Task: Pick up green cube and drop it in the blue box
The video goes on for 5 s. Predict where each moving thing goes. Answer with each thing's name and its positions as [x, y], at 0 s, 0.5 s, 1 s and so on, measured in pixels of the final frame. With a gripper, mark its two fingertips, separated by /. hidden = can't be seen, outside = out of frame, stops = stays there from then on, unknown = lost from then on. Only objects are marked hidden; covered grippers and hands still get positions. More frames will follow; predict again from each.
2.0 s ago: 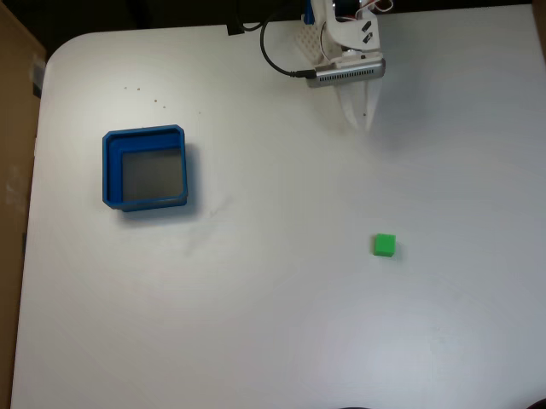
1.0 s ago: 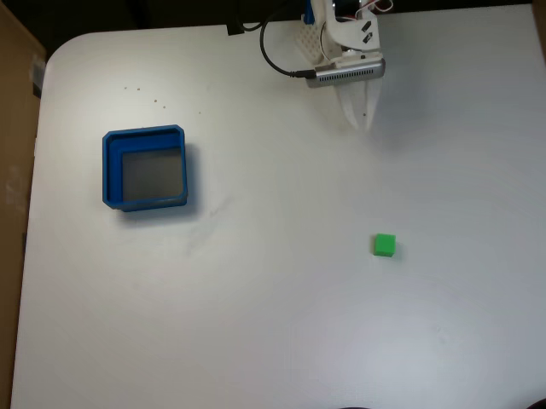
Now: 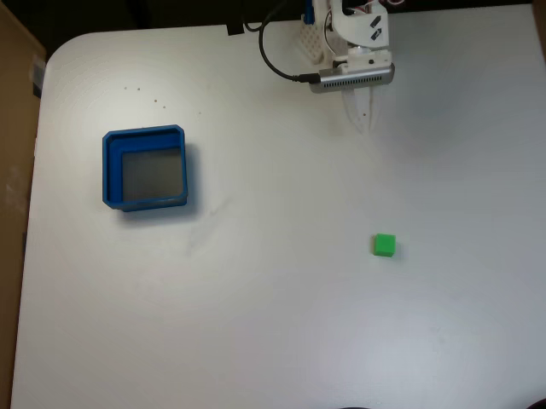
gripper: [370, 133]/[368, 133] [373, 146]/[371, 146] [401, 160]/[398, 160] [408, 169]/[394, 174] [410, 170]/[386, 179] [421, 198]/[397, 207] [420, 228]/[397, 237] [420, 234]/[396, 242] [410, 245]/[385, 252] [405, 248]/[381, 254] [405, 251]/[381, 258]

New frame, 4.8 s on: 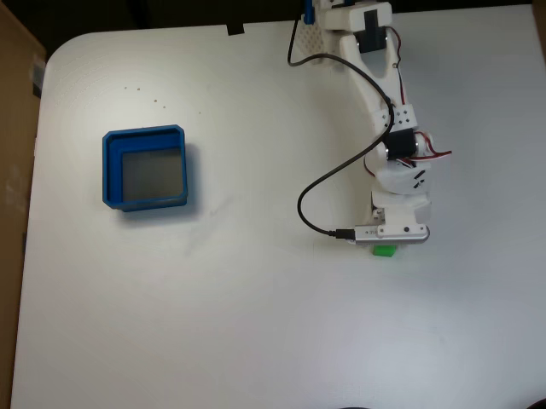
green cube: [385, 245] [385, 245] [385, 245] [385, 245] [385, 245] [389, 246] [387, 238] [356, 225] [318, 211] [281, 197] [196, 172]
gripper: [405, 251]/[381, 258] [406, 251]/[381, 257] [404, 251]/[380, 258] [404, 251]/[380, 258] [404, 251]/[383, 257] [404, 251]/[393, 254] [402, 245]/[391, 248] [405, 223]/[394, 226] [365, 209]/[353, 210] [289, 204]/[277, 202] [186, 180]/[176, 174]

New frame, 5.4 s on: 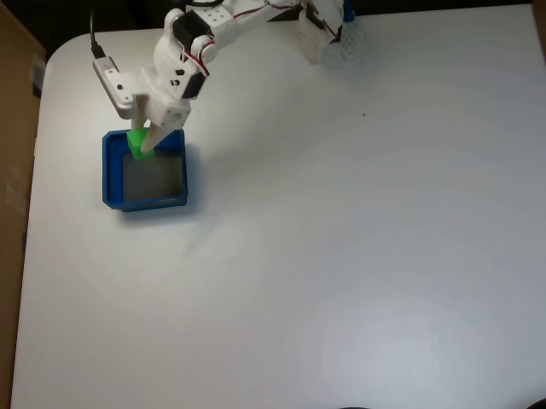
green cube: [141, 144] [142, 145] [139, 151] [136, 157] [134, 164] [136, 175] [137, 185] stops
gripper: [139, 153]/[131, 145] [140, 156]/[132, 148] [132, 174]/[125, 166] [132, 174]/[124, 166] [132, 174]/[124, 165] [131, 174]/[117, 159] [132, 173]/[117, 157] [156, 141]/[141, 126] [179, 98]/[163, 81] [200, 71]/[183, 55] [232, 86]/[215, 72]

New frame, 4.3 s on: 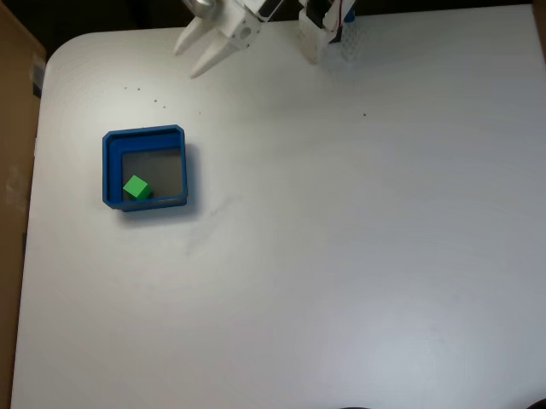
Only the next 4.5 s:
gripper: [190, 75]/[173, 58] [225, 80]/[207, 65] [239, 91]/[223, 77] [245, 98]/[229, 85] [242, 102]/[225, 89] [239, 100]/[222, 86] [240, 99]/[237, 97] [278, 120]/[276, 119] [330, 131]/[328, 131] [358, 130]/[356, 130]

